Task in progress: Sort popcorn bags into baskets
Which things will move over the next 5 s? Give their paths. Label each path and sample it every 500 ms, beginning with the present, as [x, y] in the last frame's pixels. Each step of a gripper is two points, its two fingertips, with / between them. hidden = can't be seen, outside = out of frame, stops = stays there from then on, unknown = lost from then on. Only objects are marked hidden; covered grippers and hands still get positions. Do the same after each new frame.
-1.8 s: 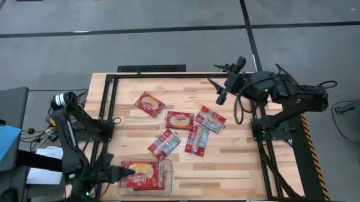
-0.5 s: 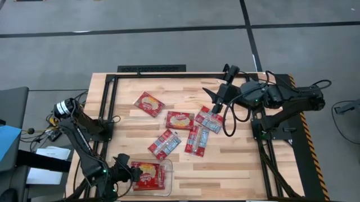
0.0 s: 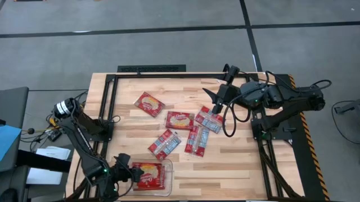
red popcorn bag: [149, 104] [149, 104] [149, 104] [149, 104] [149, 104] [149, 105] [151, 106] [152, 107] [154, 108] [153, 106] [143, 98]
robot's left gripper: [140, 173]/[144, 174] [131, 172]/[138, 173] [136, 144]/[142, 144] [122, 101]/[131, 100] [132, 95]/[140, 96] [135, 96]/[143, 97] [138, 99]/[145, 100] [140, 104]/[144, 104] [143, 106]/[143, 106] [143, 101]/[143, 101] [141, 95]/[141, 95]
robot's right gripper: [203, 88]/[208, 75] [203, 89]/[208, 76] [200, 86]/[207, 74] [181, 96]/[185, 87] [180, 94]/[184, 85] [181, 91]/[185, 82] [182, 90]/[185, 82] [180, 93]/[183, 84] [180, 93]/[182, 84] [181, 92]/[184, 83] [174, 93]/[178, 88]

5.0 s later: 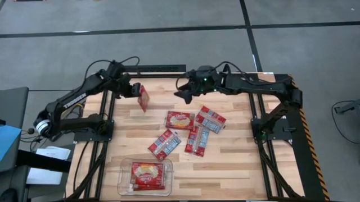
red popcorn bag: [143, 98] [145, 90] [141, 97] [146, 107] [153, 125] [151, 145] [156, 164] [158, 168] stops
robot's left gripper: [141, 95]/[141, 95] [142, 87]/[142, 87] [137, 93]/[137, 93] [146, 102]/[146, 102] [150, 123]/[150, 123] [148, 144]/[148, 144] [151, 163]/[151, 163] [157, 171]/[157, 171] stops
robot's right gripper: [174, 93]/[178, 88] [174, 94]/[178, 90] [181, 79]/[186, 76] [189, 70]/[193, 66] [188, 74]/[192, 70] [186, 79]/[190, 74] [184, 84]/[189, 79] stops

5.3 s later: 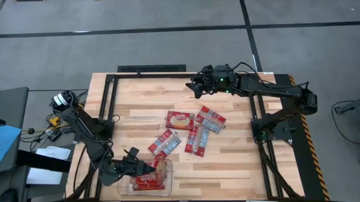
red popcorn bag: [159, 171] [155, 172] [151, 172] [147, 170] [148, 171] [150, 173] [150, 173] [150, 173] [150, 173] [151, 174] [155, 177]
robot's left gripper: [155, 171]/[155, 171] [145, 172]/[145, 172] [140, 172]/[140, 172] [133, 170]/[133, 170] [132, 169]/[134, 169] [129, 163]/[133, 162] [125, 151]/[127, 151] [121, 143]/[121, 143] [121, 143]/[121, 143] [114, 165]/[114, 165] [121, 177]/[121, 177]
robot's right gripper: [185, 84]/[191, 79] [185, 84]/[191, 79] [185, 84]/[191, 79] [185, 85]/[191, 80] [185, 85]/[191, 79] [177, 114]/[179, 106] [165, 146]/[165, 145] [157, 169]/[157, 169] [160, 173]/[160, 173] [158, 167]/[158, 167] [184, 169]/[184, 169]

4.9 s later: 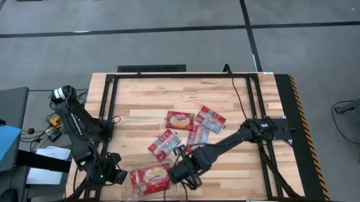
red popcorn bag: [147, 180] [148, 179] [150, 177] [152, 173] [152, 173] [155, 174] stops
red popcorn bag: [155, 177] [156, 176] [157, 175] [160, 173] [160, 174] [163, 175] stops
clear plastic container: [149, 180] [150, 179] [151, 178] [153, 174] [153, 174] [157, 176] stops
robot's left gripper: [120, 178]/[120, 178] [115, 182]/[115, 182] [127, 167]/[127, 167] [127, 157]/[127, 157] [121, 162]/[121, 162] [132, 180]/[132, 180] [133, 178]/[133, 178] [134, 178]/[134, 178] [134, 178]/[134, 178] [134, 176]/[134, 176] [135, 175]/[135, 175]
robot's right gripper: [181, 168]/[181, 167] [175, 183]/[175, 183] [173, 179]/[173, 179] [175, 169]/[175, 169] [168, 176]/[168, 176] [167, 178]/[167, 178] [173, 179]/[173, 179] [170, 179]/[169, 178] [170, 178]/[170, 177] [159, 177]/[159, 176] [169, 174]/[169, 174]

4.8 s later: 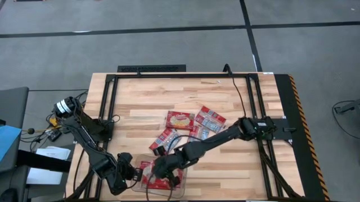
red popcorn bag: [156, 174] [155, 174] [154, 174] [152, 173] [155, 174] [158, 174] [160, 175] [161, 175] [161, 175] stops
clear plastic container: [159, 176] [159, 176] [159, 176] [156, 176] [160, 175] [164, 175] [166, 175] stops
robot's left gripper: [135, 175]/[135, 175] [136, 175]/[136, 175] [136, 175]/[136, 175] [135, 173]/[135, 173] [139, 171]/[139, 171] [140, 169]/[140, 169] [144, 167]/[144, 167] [143, 167]/[143, 167] [144, 166]/[144, 166] [145, 166]/[145, 166] [143, 130]/[144, 130]
robot's right gripper: [157, 172]/[157, 172] [171, 178]/[171, 178] [167, 176]/[167, 176] [160, 169]/[160, 169] [184, 171]/[184, 171] [177, 174]/[176, 174] [168, 168]/[167, 168] [178, 176]/[177, 176] [160, 173]/[160, 172] [172, 163]/[172, 163] [195, 123]/[195, 121]

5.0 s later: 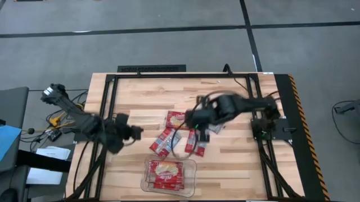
red popcorn bag: [180, 120] [180, 120] [181, 120] [186, 121] [190, 121] [184, 121] [174, 131] [173, 143] [170, 154] [178, 166] [177, 171]
robot's left gripper: [143, 130]/[144, 130] [150, 112]/[158, 113] [163, 117]/[171, 118] [172, 120]/[178, 120] [178, 118]/[178, 118] [179, 116]/[179, 116] [170, 125]/[170, 125] [169, 140]/[169, 140] [168, 154]/[168, 154] [177, 165]/[177, 165] [169, 168]/[169, 168]
robot's right gripper: [195, 123]/[195, 121] [214, 113]/[219, 104] [212, 114]/[218, 107] [208, 122]/[213, 114] [208, 124]/[213, 117] [212, 122]/[214, 118] [210, 122]/[212, 119] stops

